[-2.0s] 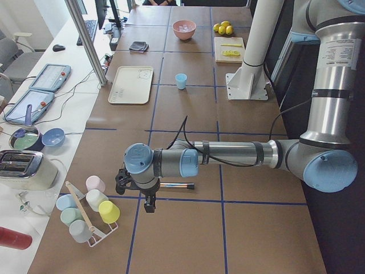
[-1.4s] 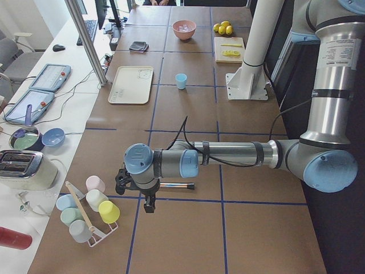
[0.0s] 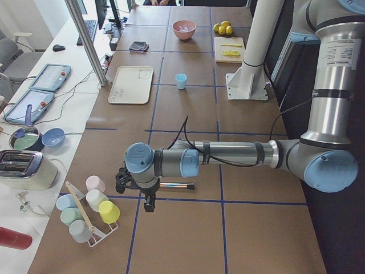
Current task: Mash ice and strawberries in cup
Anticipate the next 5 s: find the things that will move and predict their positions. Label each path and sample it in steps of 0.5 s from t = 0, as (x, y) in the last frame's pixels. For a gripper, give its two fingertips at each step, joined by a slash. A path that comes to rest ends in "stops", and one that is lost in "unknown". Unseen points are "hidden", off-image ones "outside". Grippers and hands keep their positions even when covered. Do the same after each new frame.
robot's right gripper: (181, 7)/(180, 2) (185, 14)/(183, 10) (187, 19)/(186, 15) (188, 23)/(187, 19) (188, 26)/(186, 22) (188, 28)/(186, 25) stops

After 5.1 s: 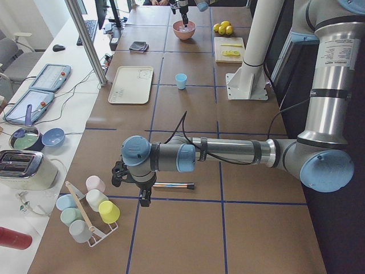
clear ice cube: (186, 27) (184, 24) (183, 21) (181, 18) (181, 33) (181, 50) (181, 64) (181, 72) hidden hidden hidden
robot's right gripper: (187, 30)/(186, 27) (188, 28)/(187, 27) (191, 21)/(191, 20) (183, 21)/(183, 20) (177, 32)/(177, 31) (182, 54)/(181, 53) (183, 69)/(183, 67) (182, 74)/(182, 73) (183, 76)/(183, 74) stops

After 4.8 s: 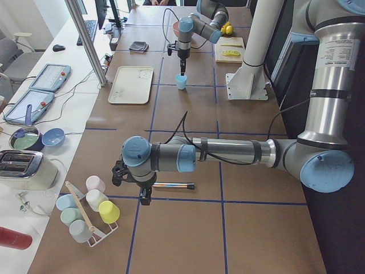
robot's right gripper: (183, 77)/(183, 72) (183, 77)/(183, 70) (183, 77)/(183, 69) (179, 69)/(180, 61) (184, 42)/(184, 36) (187, 27)/(186, 23) (187, 26)/(186, 21) (186, 29)/(186, 24) (187, 33)/(187, 28) stops

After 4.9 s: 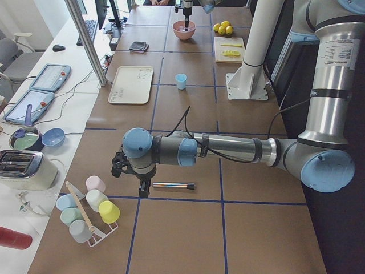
clear ice cube: (186, 30) (186, 29) (186, 29) (185, 27) (183, 31) (181, 48) (180, 66) (179, 74) (180, 75) hidden hidden
robot's right gripper: (188, 34)/(188, 30) (188, 34)/(187, 31) (188, 33)/(188, 32) (188, 28)/(188, 27) (183, 30)/(183, 29) (181, 45)/(181, 44) (180, 69)/(181, 67) (181, 78)/(181, 76) stops

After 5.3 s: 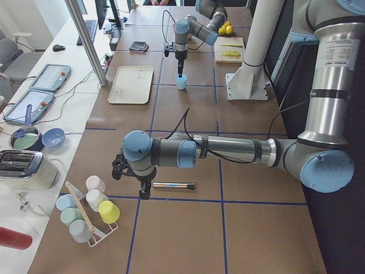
robot's right gripper: (181, 79)/(182, 73) (180, 78)/(181, 70) (179, 56)/(180, 49) (181, 28)/(180, 21) (183, 22)/(182, 16) (183, 27)/(182, 21) (183, 29)/(183, 24) (182, 31)/(182, 26) (183, 32)/(182, 28) stops

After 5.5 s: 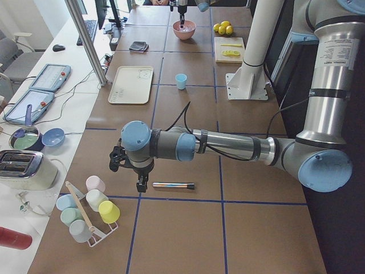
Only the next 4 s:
clear ice cube: (182, 27) (181, 34) (179, 47) (177, 61) (179, 66) (181, 71) (182, 74) hidden hidden
robot's right gripper: (183, 30)/(183, 29) (183, 25)/(183, 24) (180, 43)/(180, 41) (179, 62)/(179, 61) (182, 73)/(182, 72) (183, 76)/(183, 75) (183, 77)/(183, 74) (182, 78)/(184, 70) (182, 78)/(183, 70)

